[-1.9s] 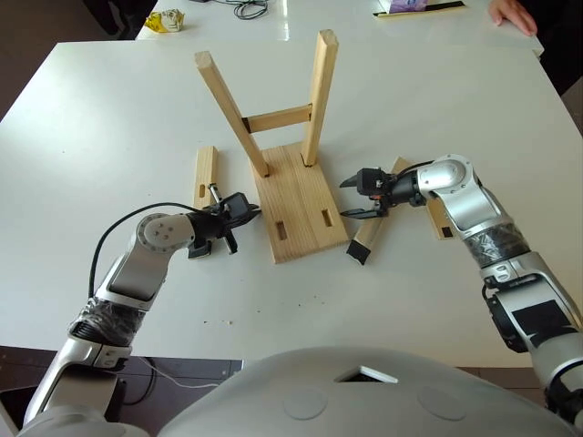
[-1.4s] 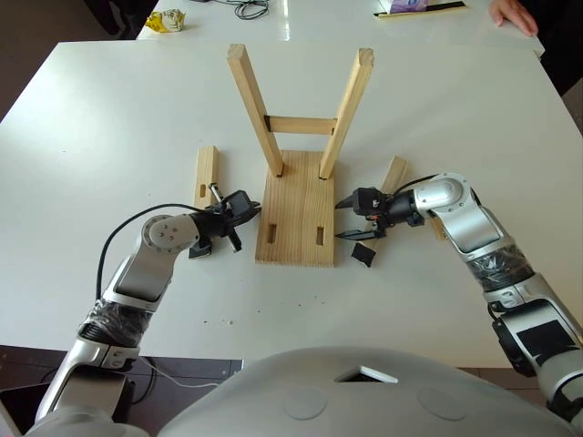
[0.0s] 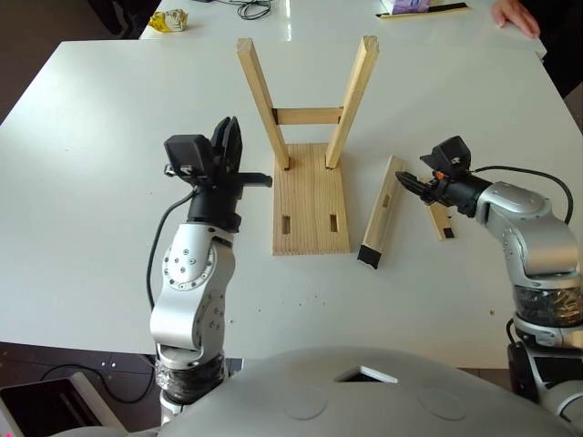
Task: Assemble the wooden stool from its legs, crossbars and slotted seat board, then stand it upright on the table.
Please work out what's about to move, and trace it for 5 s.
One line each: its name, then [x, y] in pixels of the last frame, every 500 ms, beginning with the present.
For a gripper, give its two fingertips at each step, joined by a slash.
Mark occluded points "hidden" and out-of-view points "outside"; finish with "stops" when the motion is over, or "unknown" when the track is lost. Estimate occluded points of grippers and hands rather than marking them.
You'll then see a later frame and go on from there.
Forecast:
wooden crossbar: [436, 208] [436, 208] [436, 208] [436, 208] [472, 99] [501, 11] hidden [305, 50] [285, 71] [281, 94] [282, 106]
left gripper: [228, 117]/[235, 117] [213, 119]/[225, 117] [199, 121]/[215, 118] [185, 123]/[205, 119] [163, 70]/[175, 68] [159, 31]/[173, 21] [223, 36]/[240, 38] [281, 46]/[291, 66] [293, 55]/[302, 80] [305, 76]/[313, 100] [307, 83]/[313, 100]
right gripper: [397, 172]/[396, 175] [408, 188]/[408, 192] [420, 204]/[420, 209] [431, 220]/[432, 226] [471, 98]/[467, 103] [509, 0]/[498, 3] [417, 29]/[406, 39] [320, 62]/[313, 83] [315, 96]/[312, 119] [311, 112]/[307, 137] [314, 123]/[312, 149]

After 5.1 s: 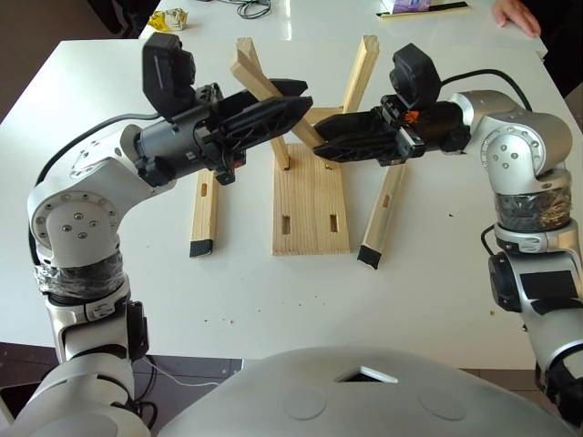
wooden crossbar: [282, 108] [279, 111] [206, 160] [198, 166] [191, 171] [189, 181] [203, 190] [196, 178] [202, 185] [209, 191] [206, 191]
slotted wooden leg with black tip: [205, 201] [205, 201] [205, 201] [205, 201] [205, 201] [209, 204] [227, 216] [228, 217] stops
left gripper: [307, 85]/[312, 100] [302, 91]/[307, 106] [220, 146]/[229, 161] [212, 152]/[220, 168] [204, 159]/[210, 174] [202, 168]/[207, 184] [216, 178]/[222, 194] [209, 164]/[215, 178] [213, 171]/[220, 186] [220, 178]/[227, 193] [218, 178]/[223, 193]
right gripper: [314, 126]/[312, 151] [312, 135]/[316, 165] [357, 118]/[352, 149] [367, 115]/[359, 144] [377, 111]/[366, 139] [382, 113]/[368, 139] [378, 124]/[365, 150] [377, 127]/[363, 153] [372, 130]/[359, 154] stops

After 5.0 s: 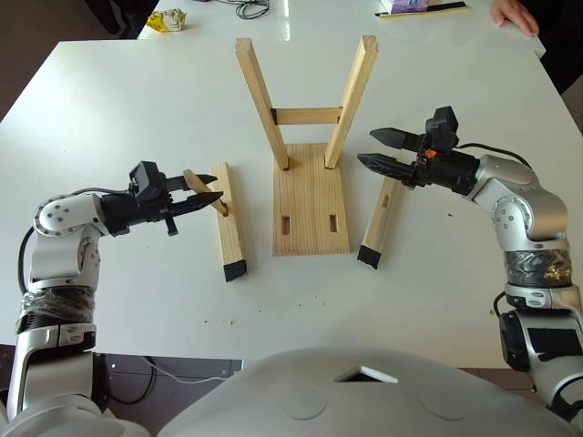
wooden crossbar: [206, 191] [215, 211] [220, 215] [218, 208] [214, 197] [208, 185] [201, 184] [201, 182] [201, 182] [207, 179] [209, 177]
slotted wooden leg with black tip: [228, 221] [231, 238] [232, 244] [231, 237] [228, 225] [225, 213] [222, 212] [223, 209] [223, 209] [225, 206] [226, 204]
left gripper: [218, 178]/[223, 193] [230, 200]/[234, 217] [238, 205]/[240, 222] [234, 198]/[236, 214] [229, 184]/[235, 202] [221, 164]/[232, 187] [204, 146]/[218, 169] [170, 109]/[195, 125] [153, 84]/[184, 86] [150, 73]/[183, 70] [217, 97]/[251, 103]
right gripper: [370, 133]/[357, 156] [368, 137]/[355, 161] [366, 137]/[352, 159] [365, 132]/[351, 153] [364, 127]/[350, 147] [363, 128]/[347, 146] [362, 138]/[346, 154] [360, 142]/[343, 158] [355, 137]/[337, 153] [351, 137]/[334, 151] [369, 141]/[351, 152]

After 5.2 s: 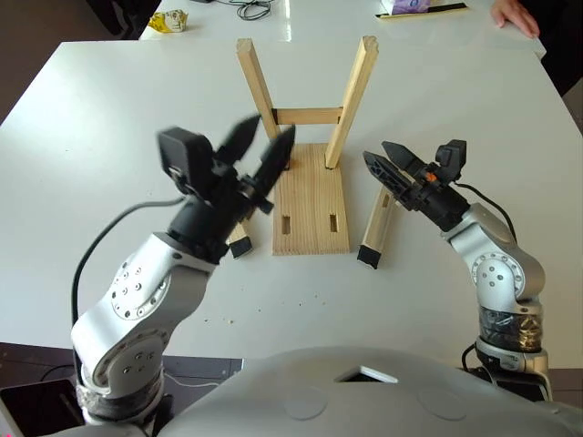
wooden crossbar: [209, 178] [208, 178] [207, 178] [206, 178] [202, 179] [192, 182] [110, 103] hidden hidden [223, 11] [229, 22]
slotted wooden leg with black tip: [226, 204] [226, 204] [226, 204] [224, 204] [221, 204] [213, 207] [150, 121] hidden [323, 23] [340, 38] [348, 59]
left gripper: [260, 114]/[294, 126] [216, 217]/[241, 208] [216, 213]/[239, 205] [223, 224]/[244, 221] [220, 229]/[241, 224] [212, 233]/[230, 229] [155, 160]/[179, 149] [149, 8]/[182, 1] [249, 43]/[281, 66] [285, 92]/[312, 131] [290, 113]/[314, 151]
right gripper: [382, 142]/[363, 152] [383, 138]/[365, 147] [370, 127]/[353, 139] [360, 132]/[344, 144] [361, 134]/[343, 144] [363, 134]/[345, 142] [381, 88]/[360, 96] [376, 9]/[355, 15] [369, 2]/[364, 20] [375, 9]/[379, 40] [389, 21]/[387, 53]

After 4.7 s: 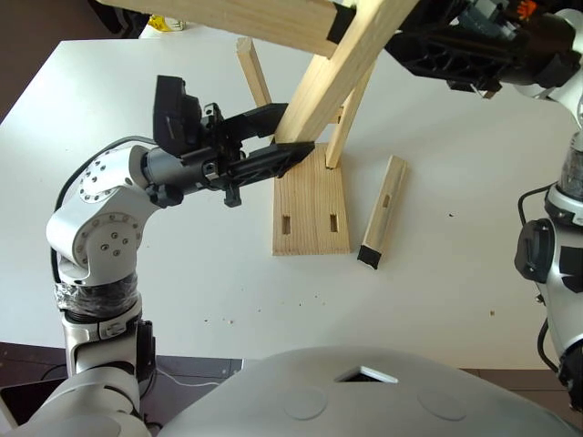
wooden crossbar: [223, 11] [233, 29] [239, 41] [244, 54] [249, 66] [266, 83] [294, 122] [313, 156] [317, 182] [316, 188] [312, 190]
slotted wooden leg with black tip: [351, 47] [346, 67] [349, 76] [350, 86] [353, 84] [363, 86] [374, 121] [381, 151] [383, 176] [381, 181] [376, 182]
left gripper: [290, 105]/[315, 145] [290, 118]/[312, 155] [292, 125]/[313, 162] [295, 132]/[315, 169] [296, 137]/[316, 172] [281, 141]/[302, 171] [247, 151]/[270, 174] [206, 158]/[230, 168] [153, 160]/[178, 148] [134, 167]/[158, 152] [132, 158]/[158, 143]
right gripper: [383, 14]/[384, 46] [394, 25]/[388, 57] [387, 10]/[387, 27] [373, 0]/[382, 13] [357, 3]/[370, 25] [355, 29]/[364, 53] [363, 81]/[365, 105] [367, 123]/[367, 149] [367, 151]/[369, 180] [365, 158]/[367, 188] [360, 161]/[362, 191]

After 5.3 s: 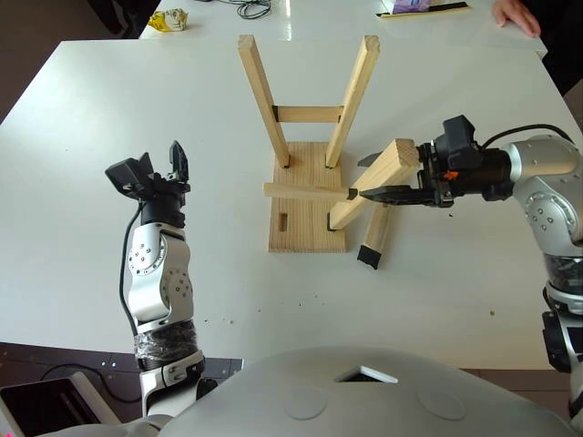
wooden seat board with two legs and crossbar: [308, 162] [300, 163] [293, 164] [287, 161] [290, 161] [296, 166] [292, 167] stops
wooden crossbar: [311, 192] [304, 197] [297, 198] [289, 195] [295, 196] [307, 200] [300, 200] [293, 200] [290, 205] stops
slotted wooden leg with black tip: [373, 184] [367, 186] [358, 185] [349, 181] [357, 185] [371, 189] [363, 186] [355, 183] [353, 189] stops
left gripper: [147, 152]/[175, 140] [165, 148]/[194, 138] [179, 145]/[209, 137] [187, 145]/[217, 138] [191, 152]/[220, 145] [182, 164]/[211, 155] [163, 169]/[193, 160] [144, 175]/[174, 166] [140, 190]/[170, 179] [145, 197]/[174, 185] [153, 205]/[180, 192]
right gripper: [357, 164]/[359, 194] [350, 168]/[353, 198] [340, 169]/[345, 198] [331, 167]/[335, 194] [341, 170]/[345, 198] [358, 173]/[361, 203] [355, 165]/[354, 200] [351, 158]/[346, 196] [386, 159]/[380, 192] [393, 164]/[385, 186] [392, 171]/[385, 182]

